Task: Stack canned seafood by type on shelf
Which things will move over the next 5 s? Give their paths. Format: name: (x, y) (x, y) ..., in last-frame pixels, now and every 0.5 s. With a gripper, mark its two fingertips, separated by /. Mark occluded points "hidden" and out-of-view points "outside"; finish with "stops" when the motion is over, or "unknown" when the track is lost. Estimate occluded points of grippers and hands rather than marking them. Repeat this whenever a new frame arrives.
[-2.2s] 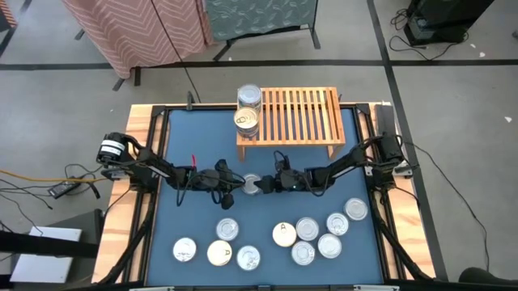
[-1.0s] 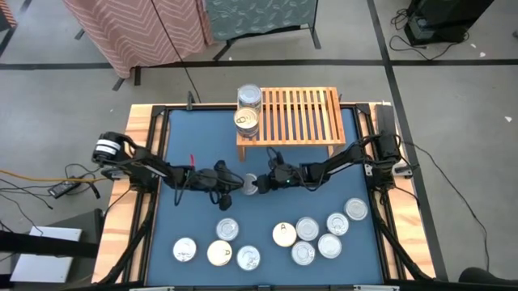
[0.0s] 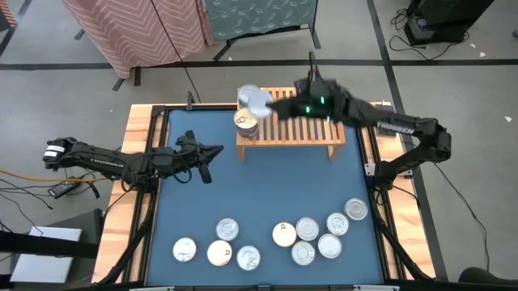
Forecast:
silver-lidded can: (261, 105) (252, 87) (249, 88) (249, 87) (249, 87) (248, 88) (249, 89) stops
robot's right gripper: (266, 103)/(269, 103) (256, 84)/(258, 85) (253, 84)/(256, 85) (254, 84)/(256, 85) (254, 83)/(256, 84) (251, 85)/(253, 86) (252, 84)/(255, 86) (253, 85)/(258, 87) (255, 88)/(260, 90) (255, 89)/(260, 90) (257, 86)/(261, 86)

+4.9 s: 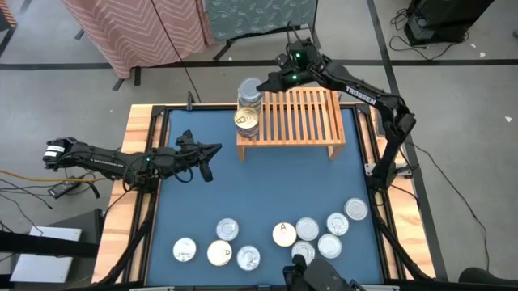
silver-lidded can: (251, 91) (252, 92) (248, 95) (247, 114) stops
robot's left gripper: (222, 146)/(222, 146) (222, 146)/(222, 146) (222, 146)/(223, 146) (222, 146)/(223, 146) (220, 132)/(220, 132) (222, 129)/(223, 132) (218, 115)/(220, 118) (223, 117)/(226, 124) (236, 117)/(240, 128) (226, 107)/(231, 122) (231, 109)/(236, 127)
robot's right gripper: (256, 88)/(261, 88) (259, 93)/(264, 90) (254, 94)/(259, 91) (253, 91)/(257, 88) (263, 123)/(264, 115) (257, 127)/(254, 108) (258, 120)/(261, 101) (259, 125)/(262, 102) (257, 125)/(259, 103) (257, 119)/(260, 98) (254, 125)/(254, 105)

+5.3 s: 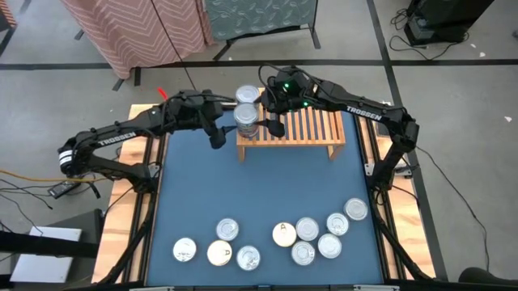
silver-lidded can: (246, 116) (246, 116) (245, 116) (245, 108) (246, 100) (248, 90) (247, 86) (246, 88) stops
robot's left gripper: (232, 109)/(237, 127) (235, 109)/(240, 126) (236, 109)/(241, 126) (237, 107)/(242, 124) (236, 95)/(242, 112) (243, 87)/(249, 103) (240, 87)/(247, 101) (239, 88)/(246, 102) (238, 87)/(245, 101) (236, 89)/(244, 102) (232, 83)/(241, 98)
robot's right gripper: (254, 124)/(254, 103) (253, 128)/(252, 108) (251, 128)/(250, 109) (250, 124)/(249, 106) (249, 114)/(249, 95) (251, 105)/(252, 86) (247, 98)/(249, 79) (247, 97)/(250, 79) (250, 99)/(253, 81) stops

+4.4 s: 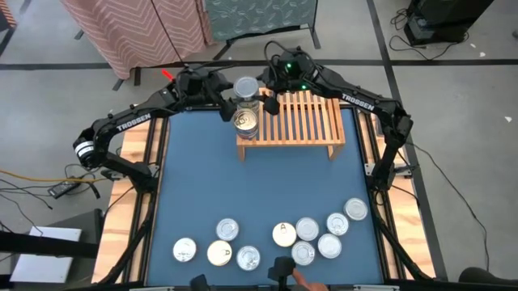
gold pull-tab can: (284, 234) (284, 234) (284, 234) (284, 234) (284, 234) (283, 233) (280, 223) (277, 213) (275, 207) stops
robot's left gripper: (238, 88)/(245, 101) (233, 86)/(241, 100) (226, 75)/(234, 91) (205, 79)/(212, 96) (195, 142)/(196, 155) (206, 185)/(203, 195) (208, 199)/(206, 211) (214, 186)/(216, 196) (213, 192)/(215, 202) (220, 195)/(223, 207) (222, 195)/(224, 206)
robot's right gripper: (251, 99)/(254, 81) (251, 98)/(254, 81) (251, 91)/(254, 73) (271, 98)/(272, 79) (291, 175)/(287, 163) (287, 228)/(286, 216) (287, 241)/(288, 230) (282, 231)/(281, 220) (271, 202)/(271, 191) (313, 227)/(314, 216) (311, 231)/(312, 222)

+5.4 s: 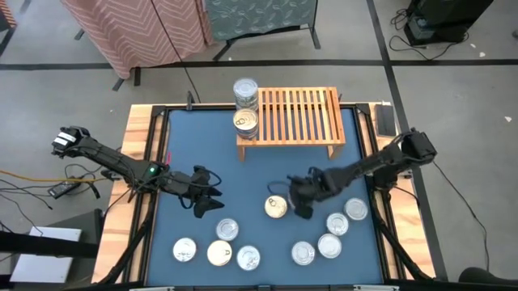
gold pull-tab can: (276, 207) (274, 210) (271, 219) stops
silver-lidded can: (299, 198) (280, 188) (275, 189) stops
robot's left gripper: (222, 195)/(224, 206) (220, 193)/(223, 206) (226, 182)/(229, 192) (231, 172)/(235, 178) (238, 174)/(241, 180) (242, 182)/(247, 185) (247, 187)/(254, 187) (255, 187)/(262, 186) (258, 189)/(265, 187) stops
robot's right gripper: (299, 198)/(302, 189) (274, 199)/(275, 192) (257, 182)/(260, 175) (275, 184)/(279, 181) (281, 190)/(283, 189) (281, 192)/(282, 192) (285, 191)/(285, 191) (286, 190)/(286, 190) (287, 191)/(287, 191) (277, 184)/(277, 184) (284, 186)/(284, 186)

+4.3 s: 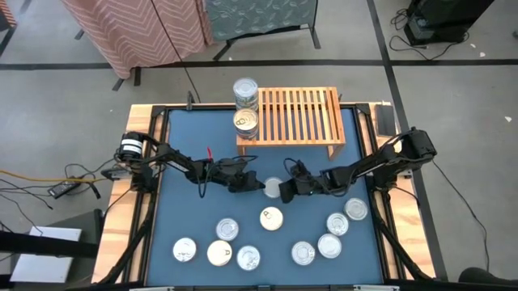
silver-lidded can: (274, 188) (274, 188) (275, 188) (276, 188) (277, 188) (278, 188) (278, 188) (278, 187) (276, 184) (276, 184) (283, 184)
robot's left gripper: (258, 188)/(266, 187) (258, 188)/(266, 187) (258, 187)/(266, 186) (264, 185)/(272, 185) (267, 186)/(274, 186) (268, 186)/(272, 186) (269, 187)/(273, 188) (268, 185)/(274, 186) (269, 183)/(276, 184) (270, 186)/(274, 186) (278, 186)/(280, 185)
robot's right gripper: (278, 186)/(278, 186) (283, 186)/(283, 186) (285, 186)/(285, 186) (285, 186)/(285, 186) (286, 186)/(286, 186) (286, 186)/(286, 186) (289, 186)/(289, 186) (288, 185)/(288, 185) (285, 183)/(285, 183) (284, 183)/(284, 183) (292, 174)/(292, 174)

